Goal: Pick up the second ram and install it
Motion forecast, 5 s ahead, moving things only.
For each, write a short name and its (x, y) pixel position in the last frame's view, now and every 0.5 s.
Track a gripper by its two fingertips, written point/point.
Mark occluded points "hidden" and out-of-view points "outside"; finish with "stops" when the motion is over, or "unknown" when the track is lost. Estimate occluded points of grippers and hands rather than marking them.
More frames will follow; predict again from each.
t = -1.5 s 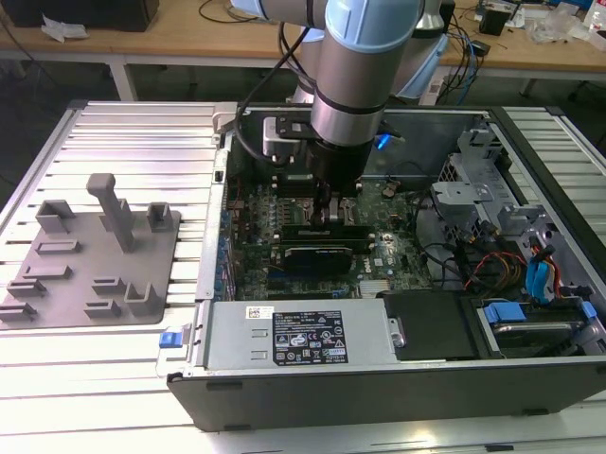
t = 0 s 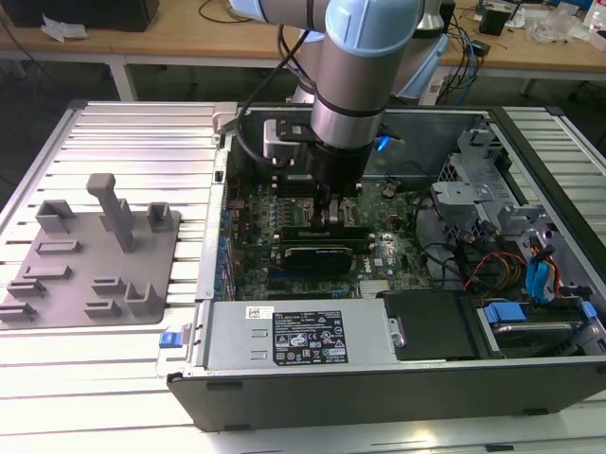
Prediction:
gripper: (316, 236)/(316, 236) (316, 237)/(316, 237) (316, 238)/(316, 238) (316, 236)/(316, 240) (316, 227)/(317, 235) (319, 224)/(320, 232) (323, 224)/(324, 231) stops

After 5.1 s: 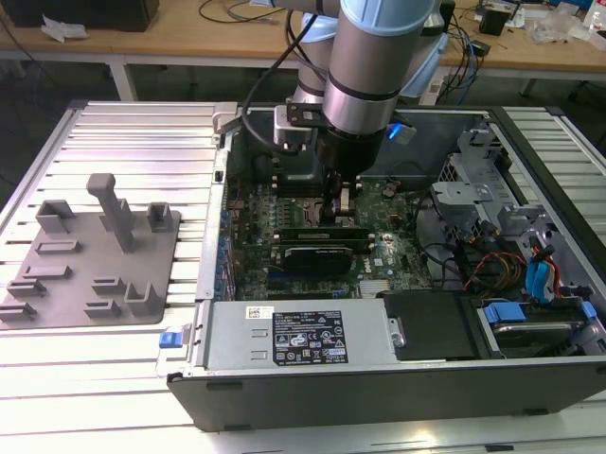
gripper: (325, 227)/(325, 227) (327, 227)/(327, 227) (335, 227)/(335, 227) (341, 227)/(341, 227) (347, 226)/(347, 226) (355, 226)/(355, 226) (361, 226)/(361, 226) (363, 226)/(363, 226) (363, 228)/(363, 228) stops

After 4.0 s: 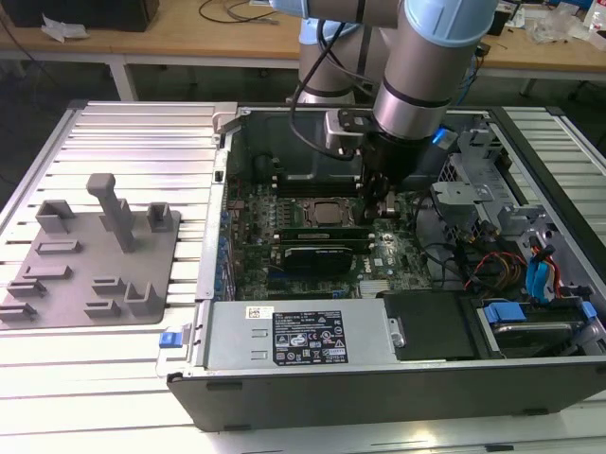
gripper: (363, 228)/(363, 228) (362, 231)/(362, 231) (361, 232)/(361, 232) (361, 233)/(361, 233) (362, 228)/(362, 228) (362, 227)/(362, 227) (352, 227)/(352, 227) (345, 227)/(345, 227) (337, 227)/(337, 227) (323, 228)/(323, 228) (316, 228)/(316, 228)

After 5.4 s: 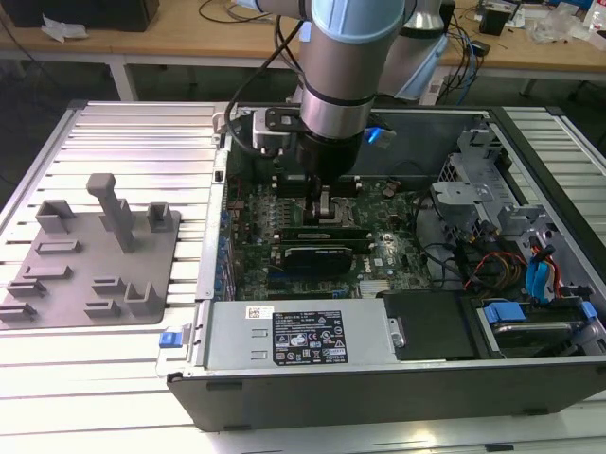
gripper: (309, 229)/(309, 229) (305, 232)/(305, 232) (305, 233)/(305, 233) (305, 234)/(305, 234) (305, 235)/(305, 235) (305, 233)/(305, 233) (305, 228)/(305, 228) (306, 225)/(306, 225) (308, 225)/(308, 225) (319, 225)/(319, 225) (328, 224)/(328, 224)

